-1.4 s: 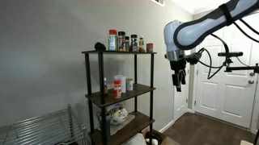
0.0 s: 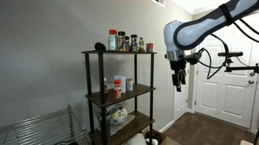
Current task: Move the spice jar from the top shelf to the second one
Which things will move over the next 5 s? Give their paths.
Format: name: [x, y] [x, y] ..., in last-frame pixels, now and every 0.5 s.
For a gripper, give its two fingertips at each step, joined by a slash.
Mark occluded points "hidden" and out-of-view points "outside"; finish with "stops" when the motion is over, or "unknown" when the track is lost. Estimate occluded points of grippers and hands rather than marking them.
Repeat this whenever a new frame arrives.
gripper: [184, 84]/[179, 91] [179, 82]/[174, 89] [164, 74]/[155, 77] [155, 66]/[145, 67] [153, 60]/[143, 60] [153, 58]/[142, 56] [152, 57]/[142, 56] [152, 57]/[142, 56] [151, 53]/[141, 51] [147, 47]/[137, 44] [143, 43]/[133, 39]

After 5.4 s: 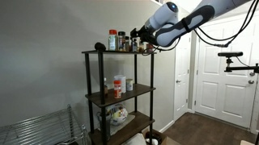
black-capped spice jar: [134, 43] [134, 43] [134, 43] [134, 43] [135, 43] [139, 43] [143, 46] [146, 52] [149, 59] [152, 65] [154, 67]
gripper: [140, 42]/[131, 39] [140, 41]/[131, 37] [139, 42]/[130, 38] [136, 43]/[130, 41] [136, 43]/[130, 41] [141, 42]/[136, 40] [147, 44]/[142, 42] [152, 47]/[147, 45] [151, 58]/[145, 57] [154, 64]/[148, 64] [156, 66]/[151, 65]

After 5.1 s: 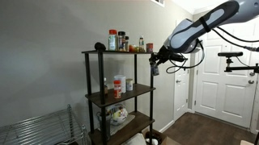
black-capped spice jar: [154, 67] [154, 67] [156, 69] [158, 71] [157, 69] [155, 69] [155, 69] [154, 69] [152, 69] [151, 68] [151, 66]
gripper: [156, 66]/[151, 65] [156, 66]/[151, 65] [156, 66]/[151, 65] [160, 70]/[154, 69] [160, 68]/[154, 67] [157, 68]/[152, 67] [157, 68]/[152, 67] [157, 69]/[152, 67] [154, 70]/[149, 69] [154, 69]/[148, 67] [153, 64]/[148, 62]

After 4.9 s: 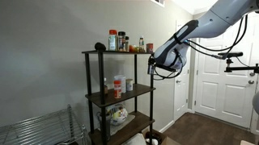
black-capped spice jar: [151, 66] [149, 66] [147, 76] [148, 77] [149, 77] [150, 78] [151, 81] [152, 73] [150, 66] [143, 82] [138, 85]
gripper: [154, 66]/[149, 64] [151, 65]/[146, 63] [149, 74]/[144, 73] [150, 75]/[145, 75] [150, 75]/[145, 75] [151, 76]/[146, 76] [153, 80]/[148, 78] [154, 72]/[149, 70] [154, 65]/[150, 63] [146, 82]/[141, 80] [140, 85]/[135, 84]

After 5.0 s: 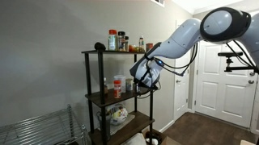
gripper: [140, 85]/[135, 84] [140, 85]/[135, 84] [141, 83]/[134, 81] [143, 77]/[134, 74] [143, 76]/[135, 74] [143, 71]/[135, 68] [146, 74]/[137, 71] [150, 80]/[141, 78] [150, 81]/[141, 78] [154, 83]/[145, 82] [164, 85]/[155, 85]

